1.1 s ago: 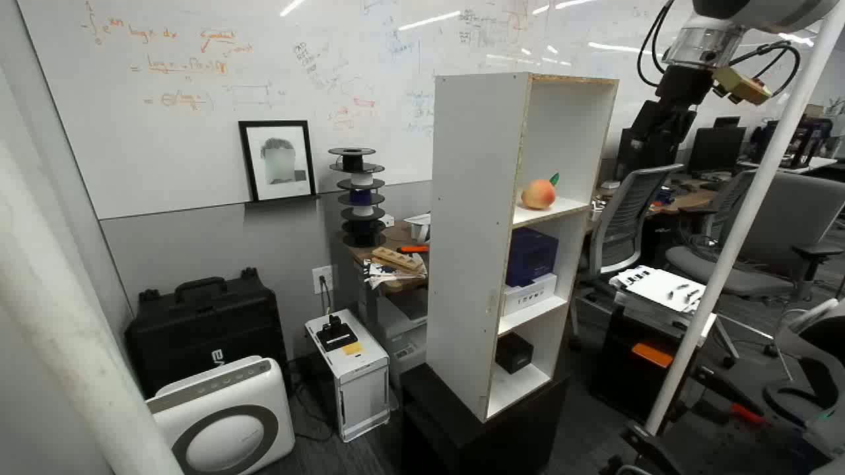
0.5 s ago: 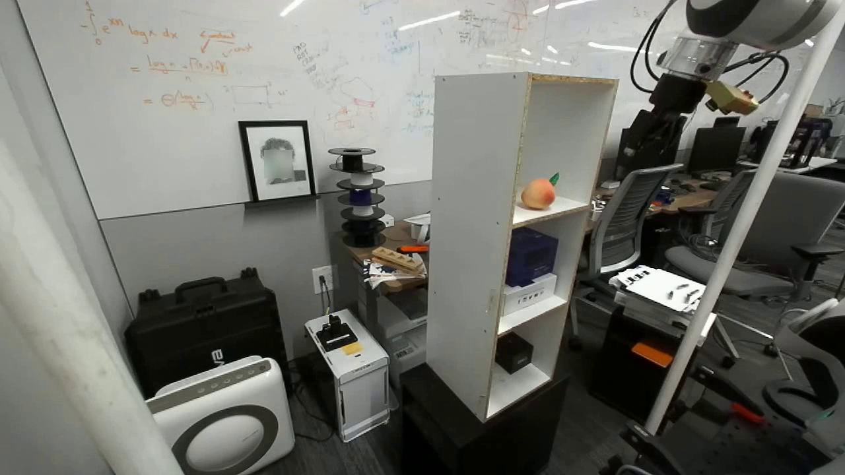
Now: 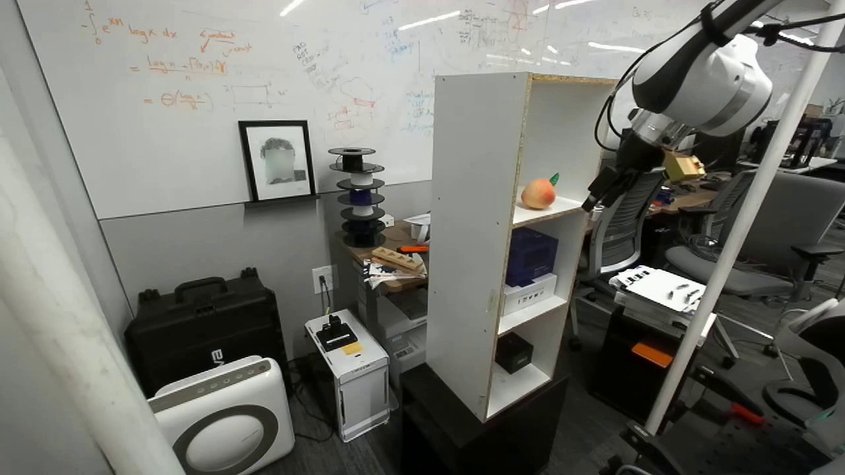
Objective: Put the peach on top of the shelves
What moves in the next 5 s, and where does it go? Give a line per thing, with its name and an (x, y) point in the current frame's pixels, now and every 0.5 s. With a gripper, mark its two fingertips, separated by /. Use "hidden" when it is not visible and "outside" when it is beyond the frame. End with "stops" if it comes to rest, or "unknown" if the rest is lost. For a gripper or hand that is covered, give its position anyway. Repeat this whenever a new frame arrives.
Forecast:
orange peach with green leaf: (539, 194) (539, 194) (538, 194) (538, 194) (567, 189) (626, 162) (650, 80) (612, 13) (587, 29) (562, 46) (544, 58)
gripper: (604, 207)/(586, 211) (577, 196)/(561, 198) (556, 199)/(539, 201) (537, 204)/(522, 206) (571, 201)/(559, 207) (634, 182)/(626, 186) (662, 93)/(651, 85) (603, 37)/(584, 20) (548, 81)/(525, 67) (562, 81)/(534, 67) (609, 62)/(578, 50)

